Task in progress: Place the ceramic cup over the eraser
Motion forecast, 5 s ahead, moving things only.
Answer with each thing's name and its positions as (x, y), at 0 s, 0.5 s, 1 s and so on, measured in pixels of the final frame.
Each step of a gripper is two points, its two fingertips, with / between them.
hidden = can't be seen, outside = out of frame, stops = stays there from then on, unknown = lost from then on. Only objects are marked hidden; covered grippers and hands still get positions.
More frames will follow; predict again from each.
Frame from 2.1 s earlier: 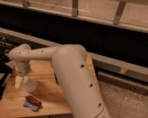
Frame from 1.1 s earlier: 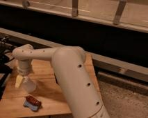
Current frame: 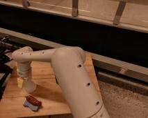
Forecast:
robot's right gripper: (21, 89)/(29, 80) (27, 86)/(29, 84) (27, 85)/(28, 84) (27, 85)/(28, 84) (25, 87)/(30, 83) (25, 88)/(31, 82) (27, 85)/(28, 84) (25, 88)/(31, 82) (24, 88)/(31, 81) (25, 88)/(31, 82) (24, 81)/(25, 81)

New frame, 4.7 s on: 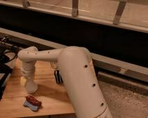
white ceramic cup: (31, 86) (27, 81) (28, 78) (29, 74) (31, 70) (33, 68) (36, 67) (39, 65) (42, 64) (45, 65) (48, 66)
robot's right gripper: (26, 86)/(30, 82) (22, 79)/(23, 78) (22, 74)/(23, 73) (24, 71)/(24, 70) (27, 68)/(28, 67) (28, 68)/(28, 67) (29, 61)/(30, 60) (36, 61)/(36, 61) (38, 63)/(39, 62) (39, 65)/(40, 64) (41, 63)/(41, 62)

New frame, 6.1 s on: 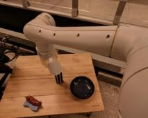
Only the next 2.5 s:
white ceramic cup: (54, 67) (56, 69) (59, 70) (60, 69) (59, 68) (58, 68)
robot's right gripper: (50, 64)/(51, 63) (52, 66)/(53, 65) (55, 67)/(56, 66) (55, 66)/(56, 66) (54, 64)/(55, 63) (54, 65)/(55, 64)

